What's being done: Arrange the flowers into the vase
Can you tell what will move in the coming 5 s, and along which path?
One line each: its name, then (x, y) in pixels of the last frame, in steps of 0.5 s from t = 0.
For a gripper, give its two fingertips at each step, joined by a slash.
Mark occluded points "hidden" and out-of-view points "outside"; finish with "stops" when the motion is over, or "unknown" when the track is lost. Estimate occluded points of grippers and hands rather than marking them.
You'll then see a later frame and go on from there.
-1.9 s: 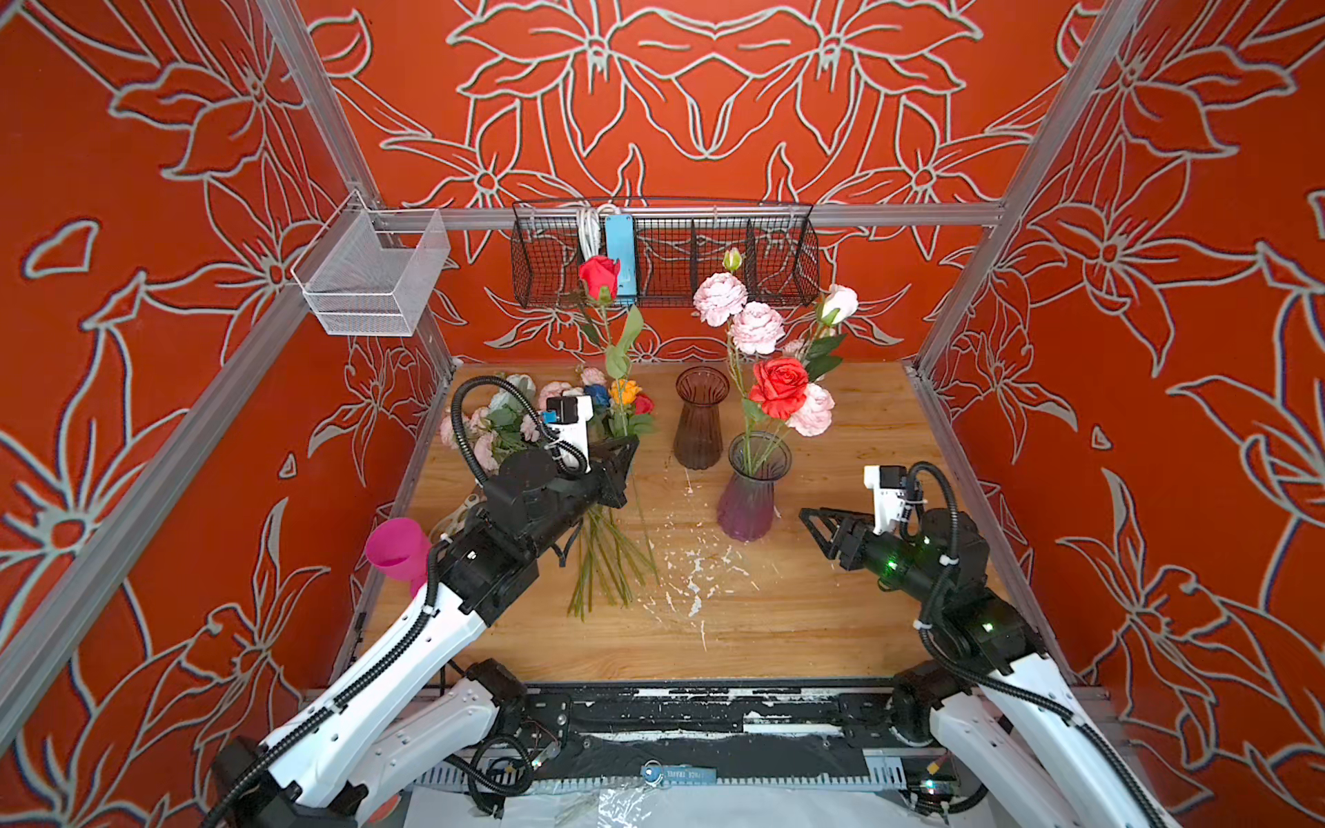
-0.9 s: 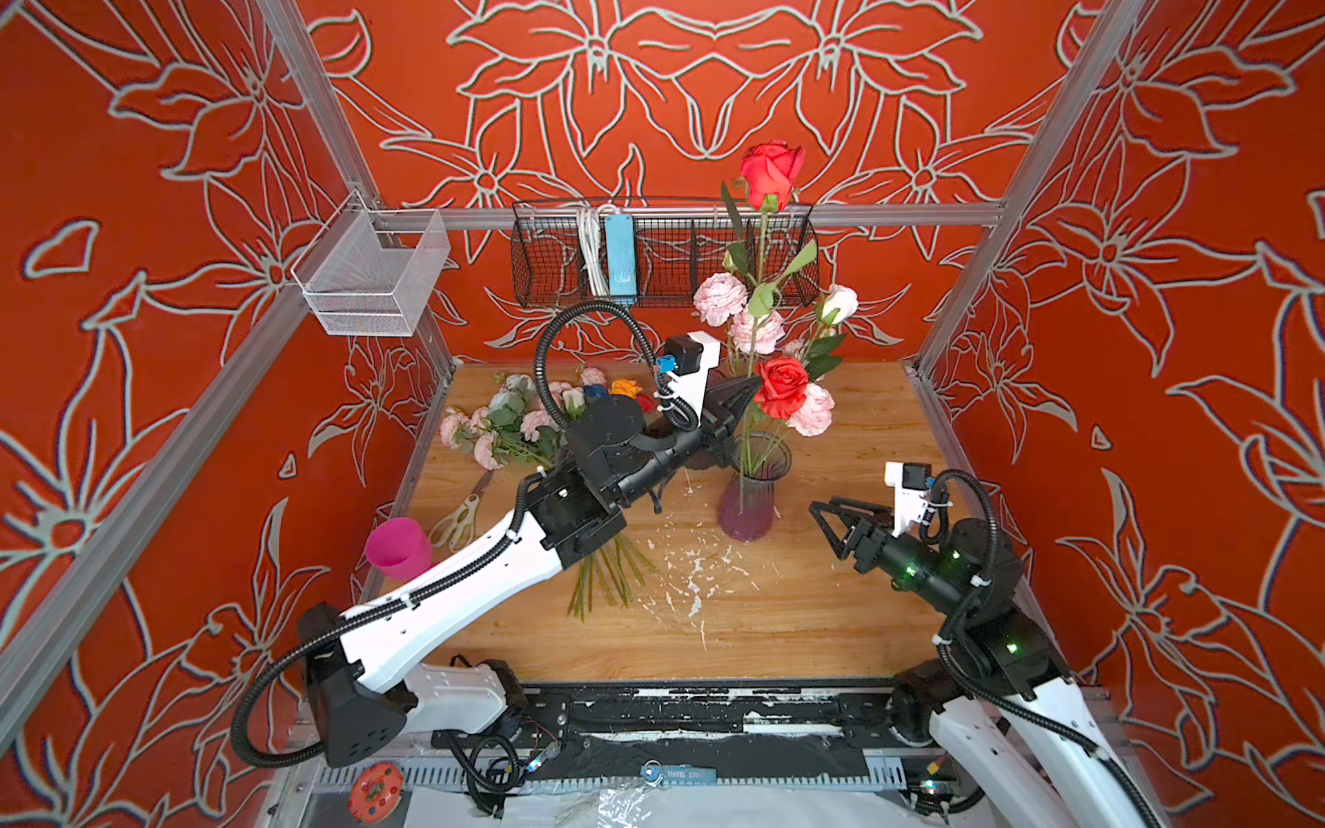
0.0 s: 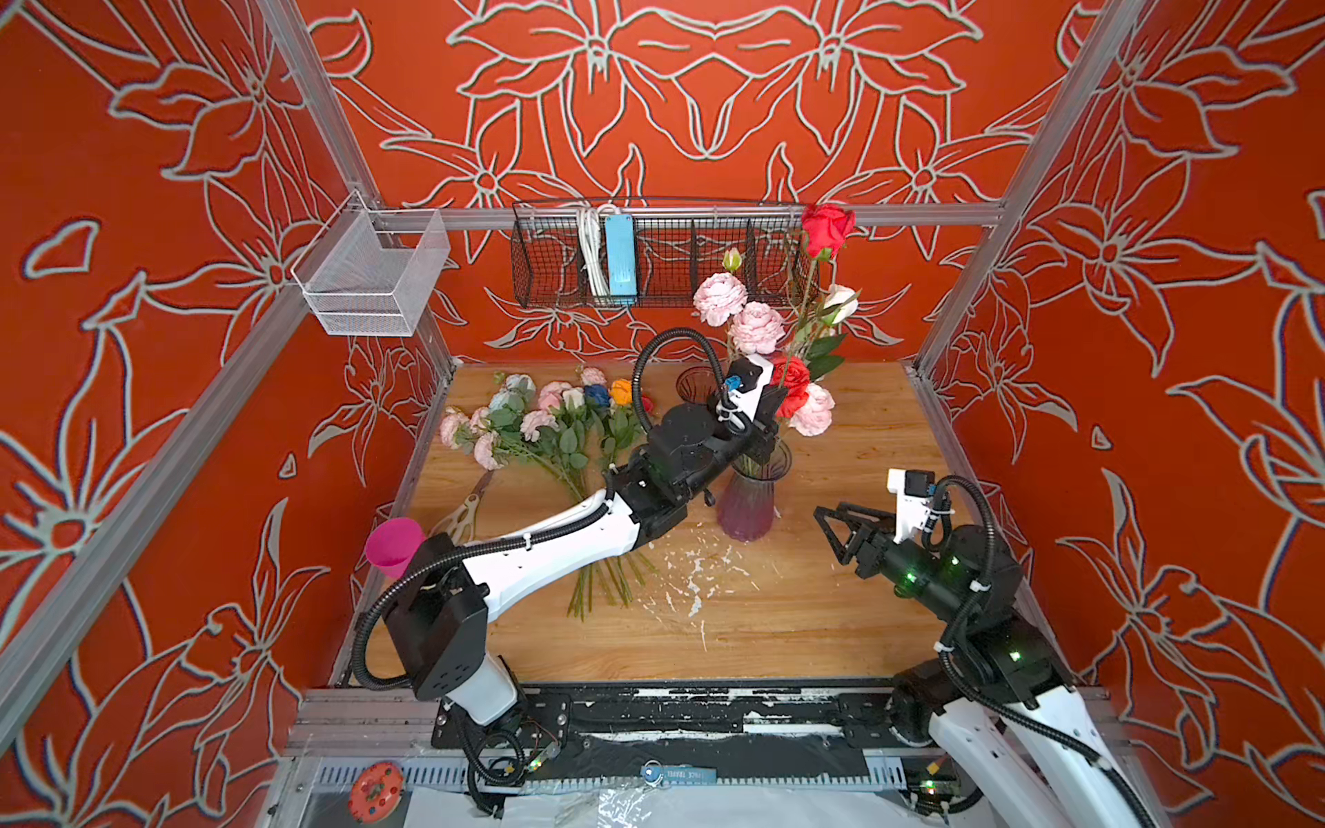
long-stemmed red rose: (814, 294) (772, 397) (745, 402) (723, 428) (720, 426) (726, 438) stops
left gripper: (783, 387)/(791, 391) (770, 412)/(781, 416) (735, 412)/(768, 428) (689, 424)/(727, 441) (652, 426)/(694, 435) (605, 446)/(637, 451) (586, 460)/(615, 472) (580, 464)/(608, 478) (568, 473)/(595, 488) (555, 479)/(582, 495) (549, 475)/(576, 489)
right gripper: (814, 511)/(841, 505) (809, 509)/(836, 505) (805, 507)/(832, 503) (803, 493)/(832, 491) (807, 482)/(836, 482) (809, 488)/(836, 488) (814, 495)/(841, 493) (814, 499)/(838, 493) (809, 503)/(831, 494) stops

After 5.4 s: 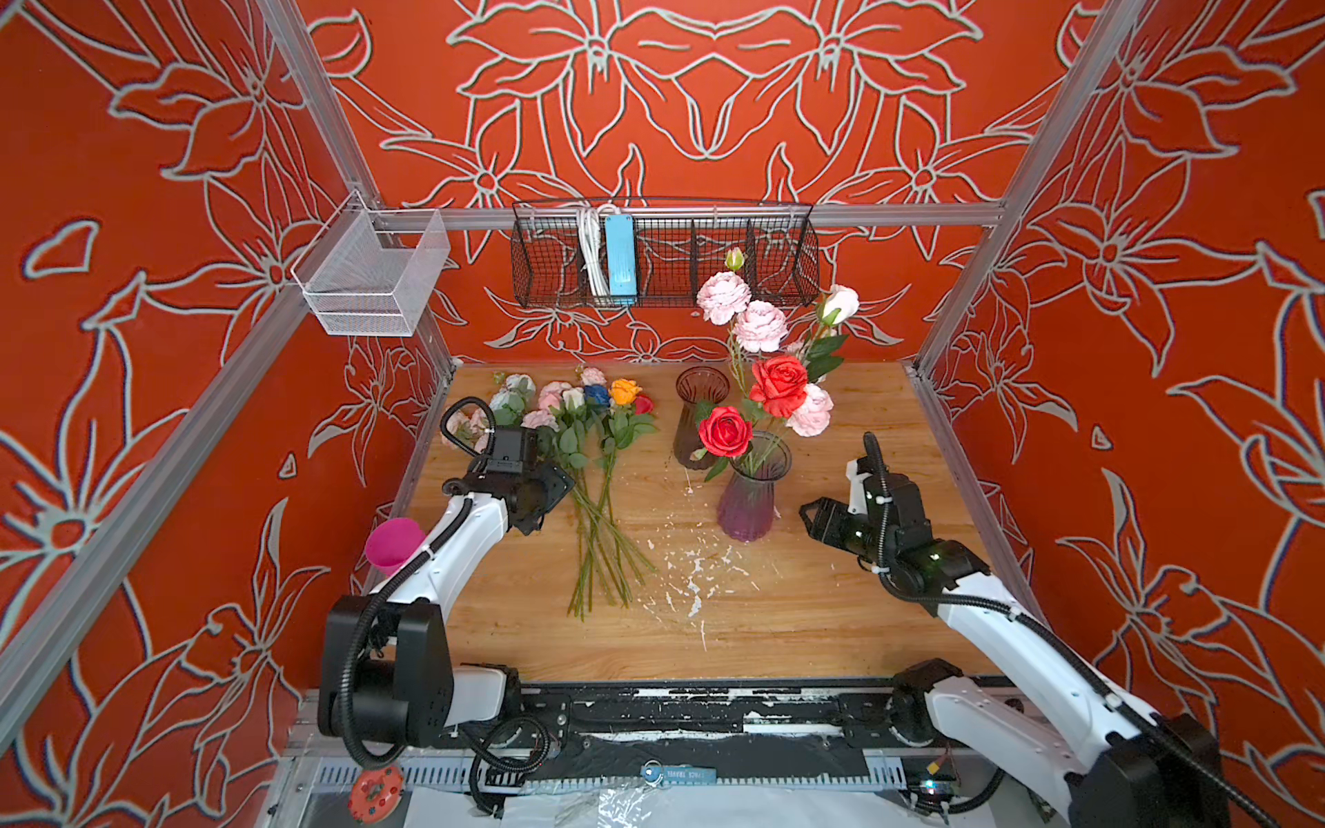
pale pink peony spray: (547, 439) (547, 439) (547, 439) (547, 439) (547, 439) (547, 439) (549, 438) (552, 428) (561, 399) (573, 360) (634, 348)
left gripper: (544, 472)/(571, 484) (553, 469)/(580, 478) (560, 466)/(585, 473) (562, 466)/(585, 471) (566, 467)/(586, 472) (575, 467)/(587, 472) (581, 466)/(589, 470) (581, 458)/(589, 462) (591, 446)/(599, 450) (609, 435)/(617, 439) (661, 450)/(669, 455)
right gripper: (799, 509)/(822, 499) (800, 509)/(823, 500) (802, 510)/(825, 502) (803, 511)/(826, 503) (804, 513)/(827, 504) (807, 513)/(829, 505) (807, 513)/(830, 505) (807, 513)/(830, 505) (810, 508)/(835, 502) (814, 499)/(843, 497) (818, 486)/(838, 473)

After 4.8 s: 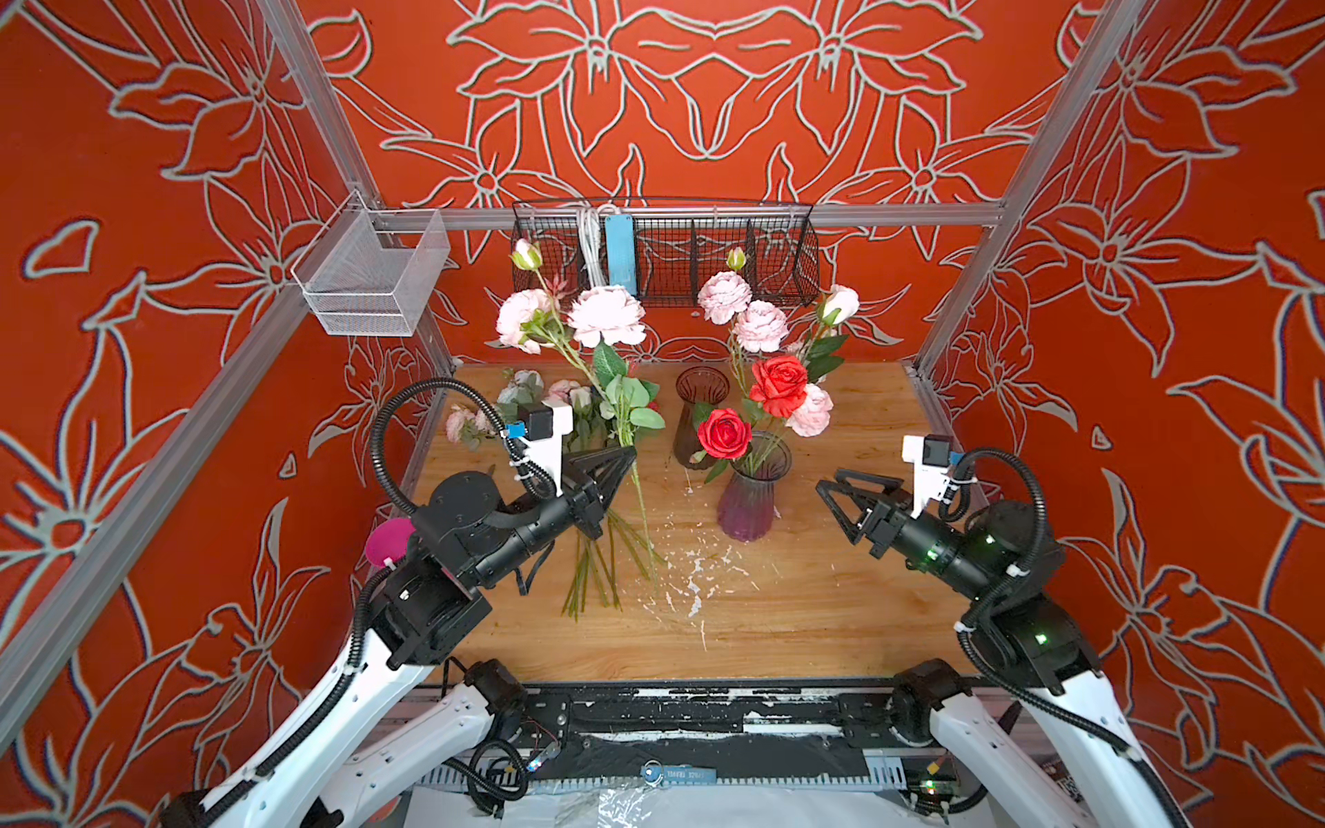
pale pink peony spray: (592, 364) (696, 323) (901, 290) (896, 297) (894, 288) (902, 218) (832, 224) (783, 300) (770, 371) stops
left gripper: (627, 447)/(636, 451) (712, 455)/(718, 462) (872, 416)/(880, 422) (872, 409)/(880, 415) (845, 400)/(860, 411) (715, 380)/(762, 418) (588, 441)/(646, 472) (561, 468)/(619, 491) (571, 470)/(633, 491) (573, 458)/(626, 472) (573, 445)/(615, 451)
right gripper: (818, 484)/(838, 472) (818, 489)/(838, 474) (838, 493)/(861, 474) (845, 472)/(861, 458) (849, 441)/(859, 432) (838, 370)/(847, 364) (797, 346)/(805, 342) (772, 406)/(781, 400) (768, 420)/(795, 406) (789, 440)/(819, 425) (808, 459)/(843, 445)

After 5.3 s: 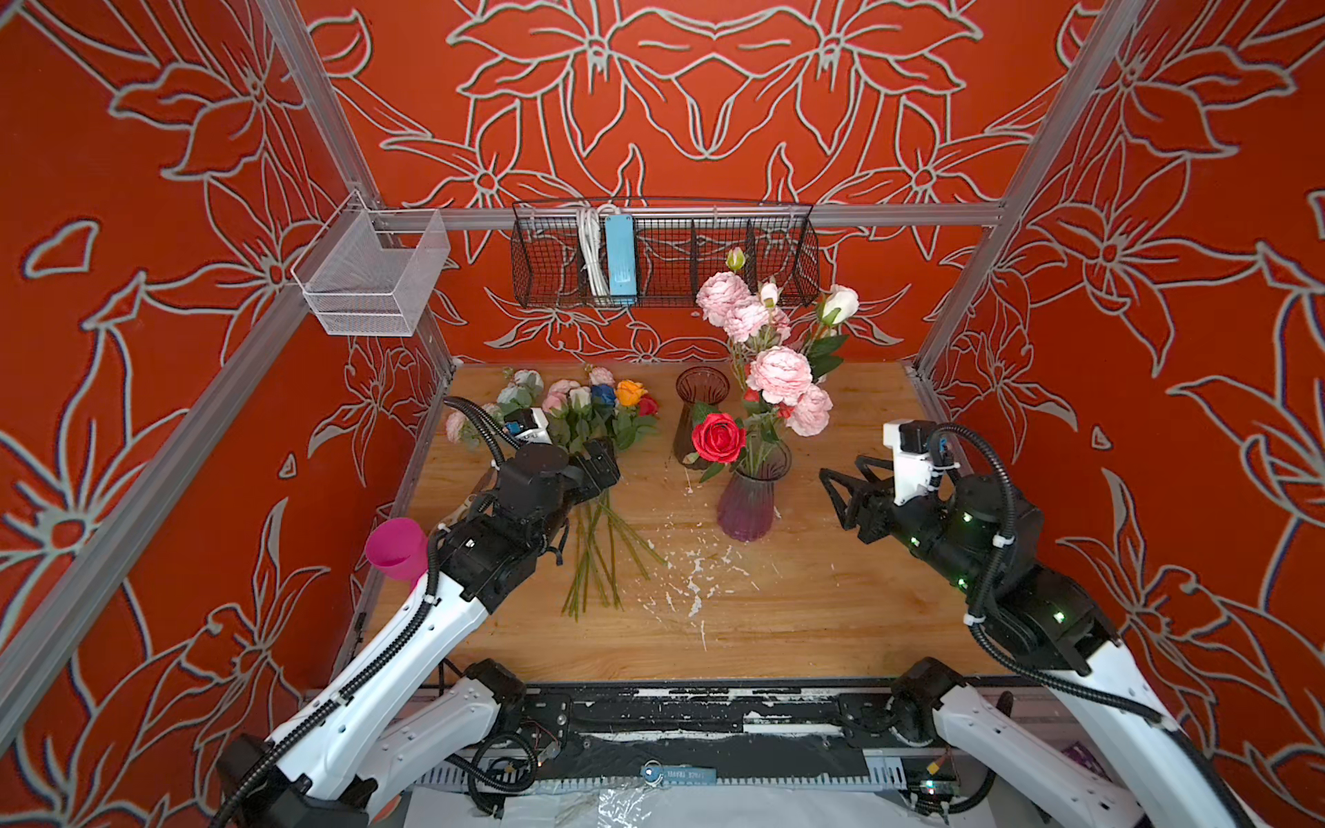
left gripper: (573, 437)/(609, 439) (564, 444)/(597, 449) (554, 452)/(585, 458) (544, 460)/(573, 468) (568, 461)/(598, 466) (592, 463)/(623, 465) (602, 465)/(633, 464) (592, 467)/(622, 465) (582, 469)/(611, 466) (573, 465)/(596, 463) (564, 459)/(579, 460)
right gripper: (820, 470)/(857, 457) (829, 479)/(860, 470) (838, 488)/(863, 482) (847, 497)/(865, 495) stops

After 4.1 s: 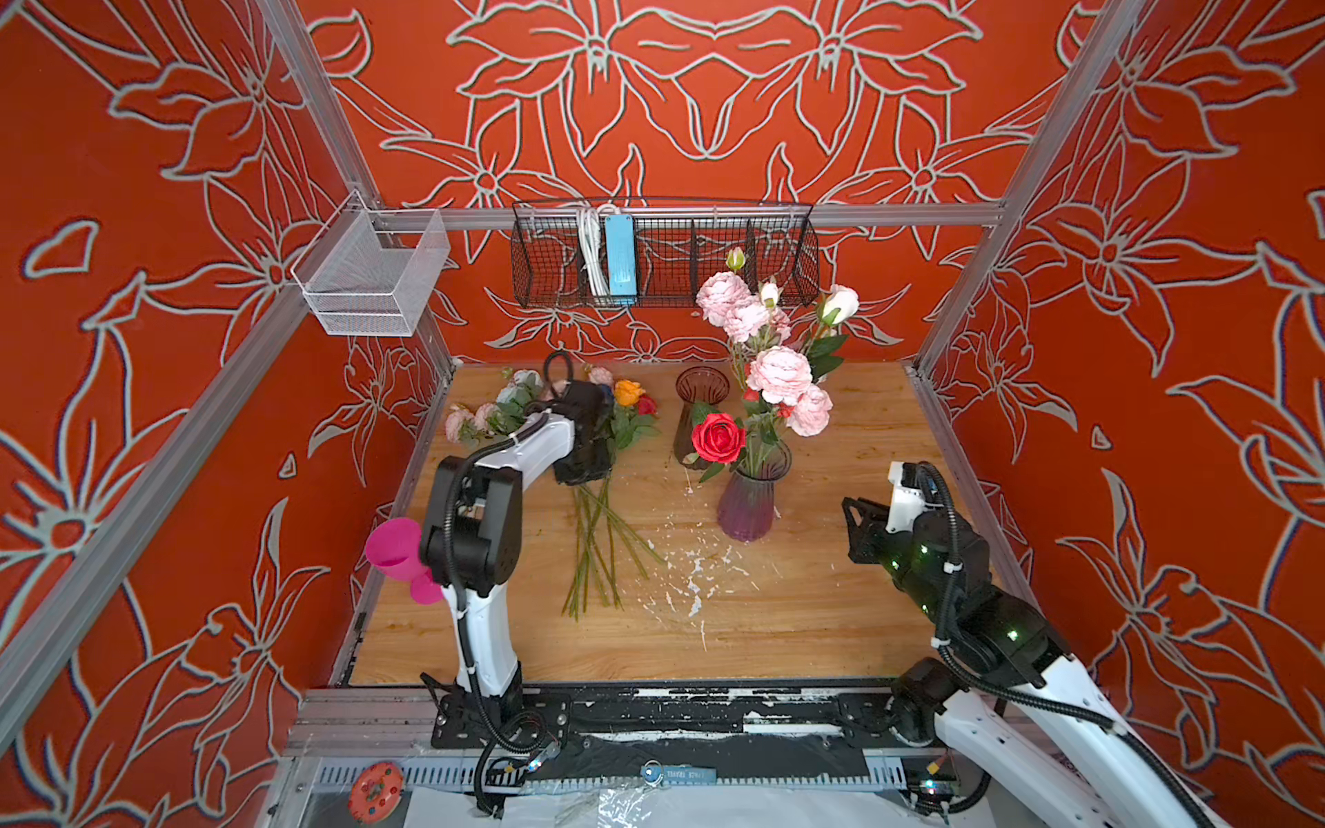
pink and cream rose spray: (511, 437) (521, 432) (531, 428) (538, 417) (537, 383) (557, 351) (697, 304) (878, 276) (954, 310) (946, 302) (950, 313)
left gripper: (580, 470)/(609, 466) (571, 464)/(592, 463) (562, 458)/(576, 460) (556, 449)/(564, 453) (567, 439)/(575, 443) (588, 454)/(599, 456) (686, 438)/(696, 442) (811, 438)/(820, 446) (876, 449)/(884, 455) (869, 441)/(878, 447) (867, 437)/(878, 447)
right gripper: (843, 501)/(861, 499) (840, 500)/(858, 498) (837, 499)/(855, 497) (835, 499)/(854, 497) (837, 495)/(858, 493) (839, 479)/(860, 477) (850, 480)/(873, 475) (867, 482)/(891, 473) (934, 484)/(959, 476) (878, 447)/(896, 437) (867, 431)/(878, 424)

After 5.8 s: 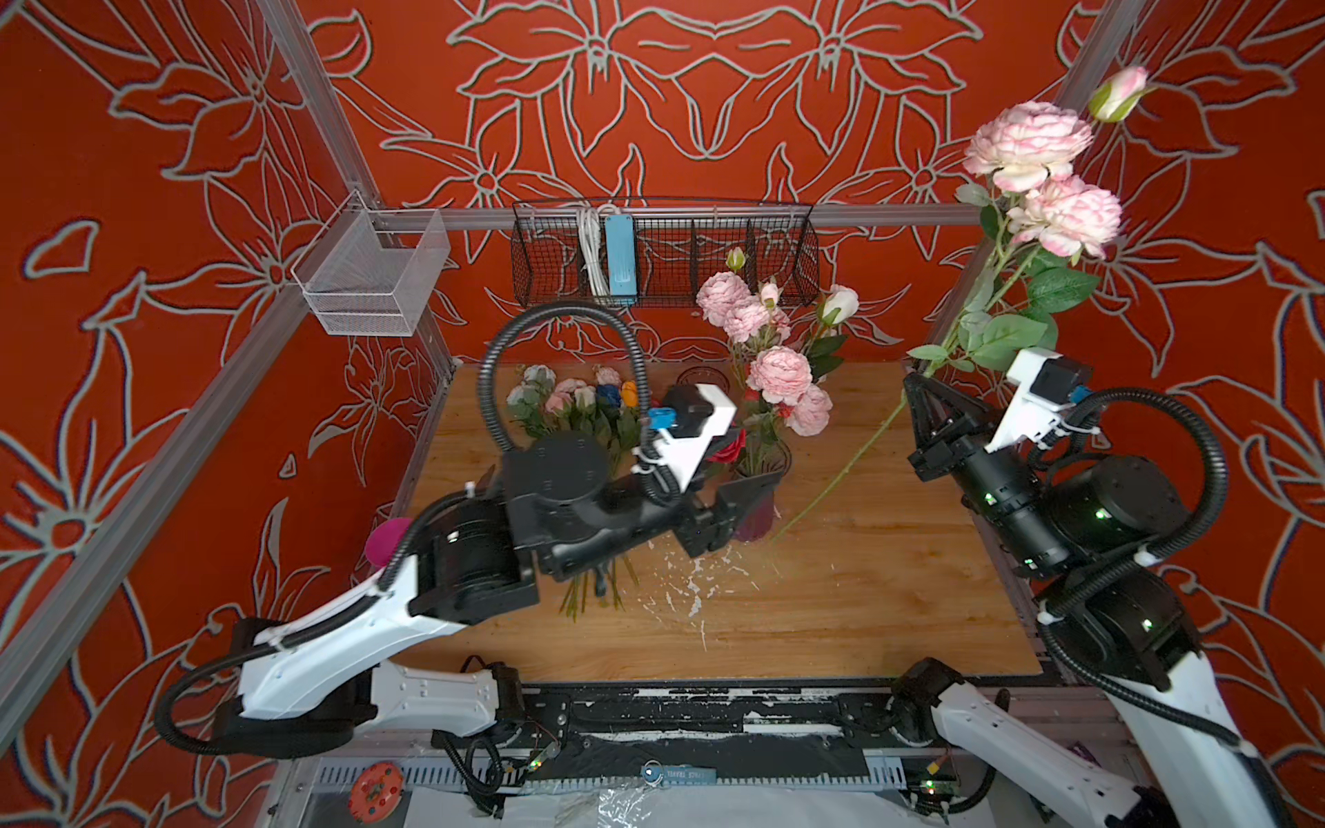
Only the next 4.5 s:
long-stemmed red rose: (723, 449) (723, 449) (723, 449) (723, 448) (721, 446) (718, 445) (718, 445) (718, 445) (733, 448) (807, 464)
pale pink peony spray: (768, 377) (768, 377) (768, 377) (767, 377) (767, 377) (770, 379) (770, 379) (770, 379) (775, 382) (797, 399)
pink and cream rose spray: (1014, 255) (979, 193) (917, 181) (875, 282) (865, 349) (876, 352) (878, 354) (876, 351) (868, 340) (871, 331)
left gripper: (733, 431)/(783, 476) (623, 447)/(669, 481) (562, 462)/(607, 487) (596, 472)/(644, 493) (610, 477)/(656, 491) (598, 474)/(634, 479) (631, 473)/(658, 485) (672, 471)/(694, 489) (702, 474)/(722, 493) (712, 474)/(733, 494)
right gripper: (905, 379)/(915, 373) (888, 323)/(898, 318) (854, 301)/(865, 297) (815, 358)/(831, 351) (821, 404)/(844, 395) (868, 429)/(900, 424) (844, 472)/(874, 467) (802, 468)/(837, 453) (784, 460)/(817, 440) (793, 454)/(823, 436)

